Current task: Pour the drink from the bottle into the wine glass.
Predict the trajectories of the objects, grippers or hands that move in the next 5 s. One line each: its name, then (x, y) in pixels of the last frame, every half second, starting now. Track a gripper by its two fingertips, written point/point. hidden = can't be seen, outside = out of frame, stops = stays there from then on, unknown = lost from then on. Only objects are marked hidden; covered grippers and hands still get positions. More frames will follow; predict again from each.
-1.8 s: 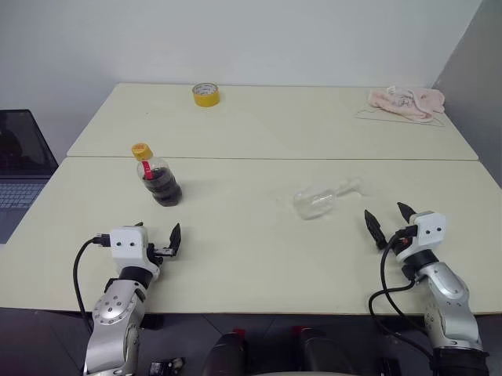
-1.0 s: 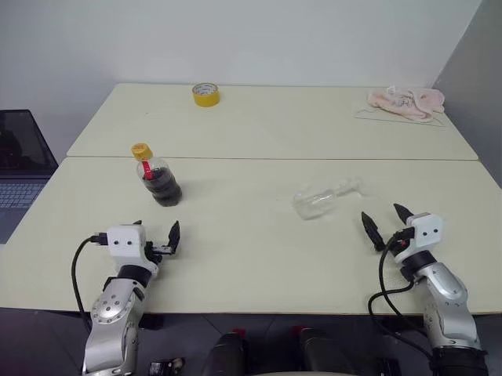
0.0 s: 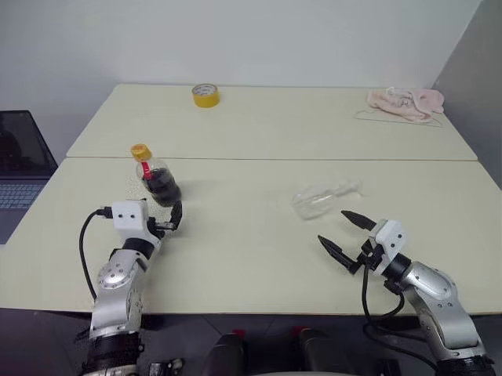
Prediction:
plastic bottle of dark drink: (158, 179) (158, 179) (158, 179) (158, 179) (161, 179) (186, 184) (217, 190) (230, 193) (236, 194) (242, 195) (244, 202)
yellow bottle cap: (141, 152) (141, 152) (141, 152) (141, 152) (145, 152) (176, 157) (213, 163) (229, 165) (237, 167) (246, 168) (245, 174)
left gripper: (145, 198)/(180, 200) (146, 189)/(179, 190) (146, 181)/(179, 181) (149, 179)/(183, 180) (154, 179)/(182, 181) (179, 183)/(203, 187) (208, 188)/(230, 195) (221, 190)/(242, 198) (228, 191)/(247, 200) (234, 192)/(253, 201) (243, 198)/(259, 209)
right gripper: (318, 235)/(340, 211) (308, 235)/(329, 207) (297, 238)/(314, 205) (285, 232)/(297, 195) (279, 225)/(292, 187) (271, 210)/(289, 176) (264, 194)/(285, 164) (253, 181)/(273, 160) (244, 175)/(260, 160) (235, 169)/(246, 160) (233, 173)/(242, 157)

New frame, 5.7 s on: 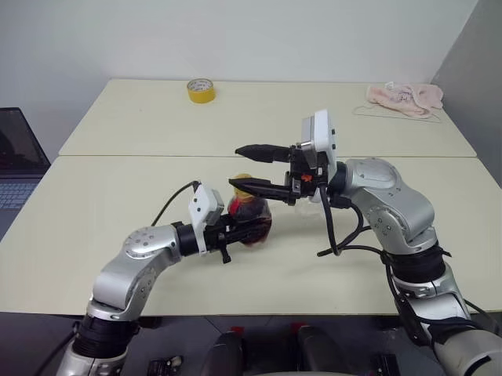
plastic bottle of dark drink: (249, 214) (234, 191) (231, 190) (232, 190) (232, 190) (232, 190) (235, 202) (245, 221) (256, 236) (229, 202) (230, 199)
yellow bottle cap: (244, 184) (238, 173) (238, 176) (240, 176) (242, 175) (242, 175) (239, 181) (244, 197) (252, 209) (230, 182) (232, 180)
left gripper: (260, 208)/(271, 222) (229, 188)/(245, 200) (223, 186)/(242, 195) (225, 186)/(244, 195) (225, 186)/(244, 196) (225, 186)/(244, 196) (237, 194)/(251, 208) (255, 215)/(265, 229) (271, 230)/(278, 244) (224, 196)/(242, 207) (223, 195)/(242, 205)
right gripper: (228, 181)/(235, 151) (246, 170)/(274, 146) (224, 179)/(256, 157) (224, 182)/(256, 164) (233, 174)/(245, 166) (232, 174)/(244, 165) (229, 183)/(237, 168) (227, 198)/(237, 169) (227, 208)/(242, 163) (236, 182)/(261, 152) (221, 186)/(246, 154)

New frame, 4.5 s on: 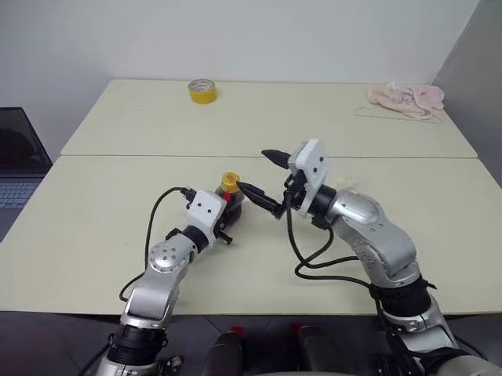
right gripper: (236, 182)/(261, 152) (221, 186)/(246, 154) (223, 186)/(247, 155) (230, 186)/(254, 158) (238, 185)/(262, 158) (222, 188)/(246, 156) (223, 183)/(247, 153) (225, 182)/(250, 154) (251, 183)/(275, 157) (237, 188)/(259, 159) (227, 187)/(252, 159)

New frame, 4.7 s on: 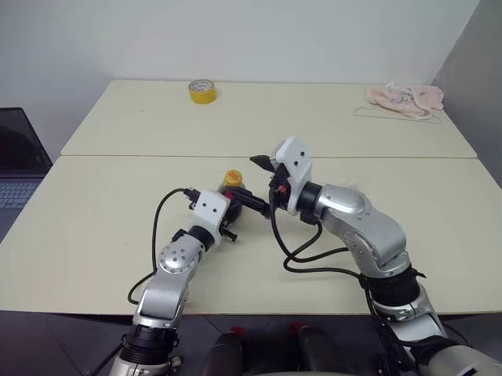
plastic bottle of dark drink: (231, 199) (231, 199) (231, 199) (231, 199) (231, 199) (231, 199) (234, 201) (239, 204) (232, 197) (232, 195) (210, 191)
yellow bottle cap: (233, 179) (233, 179) (233, 179) (233, 179) (233, 179) (233, 179) (234, 175) (252, 169) (333, 195) (368, 218) (370, 220)
left gripper: (223, 194)/(242, 204) (223, 194)/(242, 204) (223, 194)/(242, 204) (223, 194)/(242, 204) (223, 194)/(242, 204) (225, 194)/(243, 204) (232, 193)/(249, 205) (244, 195)/(258, 207) (230, 189)/(248, 200) (229, 188)/(247, 199) (205, 185)/(226, 194)
right gripper: (225, 187)/(249, 158) (229, 188)/(253, 160) (233, 188)/(257, 161) (232, 189)/(256, 161) (222, 188)/(243, 162) (223, 182)/(239, 164) (225, 178)/(234, 164) (244, 174)/(253, 159) (324, 196)/(335, 187) (354, 221)/(370, 208) (320, 221)/(341, 196)

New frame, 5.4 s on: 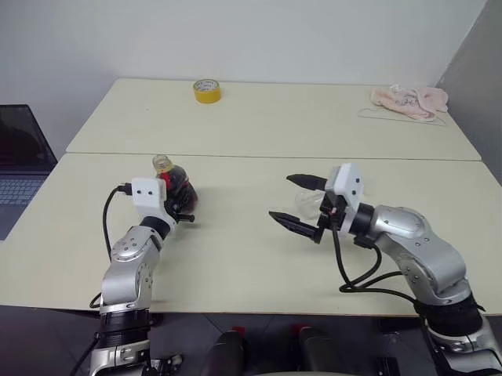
clear wine glass: (326, 198) (326, 198) (326, 198) (326, 198) (326, 198) (326, 198) (326, 191) (325, 181) (301, 181) (271, 182) (270, 184)
left gripper: (166, 183)/(189, 188) (157, 186)/(187, 188) (153, 197)/(188, 201) (187, 222)/(217, 233) (226, 190)/(253, 211) (246, 193)/(271, 215) (249, 195)/(273, 218) (252, 195)/(275, 219) (240, 206)/(263, 229) (228, 216)/(250, 240) (221, 210)/(245, 235)
right gripper: (268, 211)/(286, 177) (255, 215)/(272, 180) (262, 219)/(278, 183) (287, 229)/(303, 194) (333, 208)/(353, 179) (336, 204)/(345, 173) (336, 195)/(343, 176) (339, 184)/(342, 176) (308, 191)/(314, 185) (270, 200)/(279, 197) (258, 206)/(276, 199)

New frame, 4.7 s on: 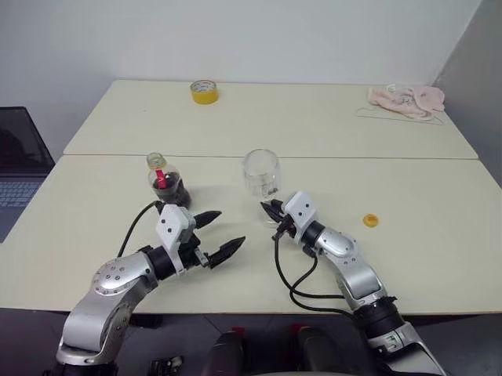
plastic bottle of dark drink: (169, 185) (169, 185) (169, 185) (169, 185) (169, 185) (169, 185) (169, 183) (170, 183) (177, 183) (200, 165) (223, 145)
clear wine glass: (264, 183) (275, 185) (285, 186) stops
left gripper: (222, 211)/(246, 237) (221, 210)/(245, 235) (220, 208)/(244, 233) (214, 211)/(239, 233) (170, 215)/(204, 225) (149, 203)/(185, 209) (153, 197)/(188, 201) (159, 190)/(191, 196) (170, 184)/(195, 192) (193, 165)/(213, 174) (217, 145)/(233, 157)
right gripper: (260, 202)/(271, 200) (258, 209)/(280, 198) (256, 215)/(289, 196) (268, 232)/(289, 205) (287, 243)/(303, 211) (304, 243)/(318, 206) (303, 235)/(318, 197) (301, 233)/(317, 195) (300, 232)/(316, 195) (303, 227)/(320, 191) (309, 218)/(328, 183)

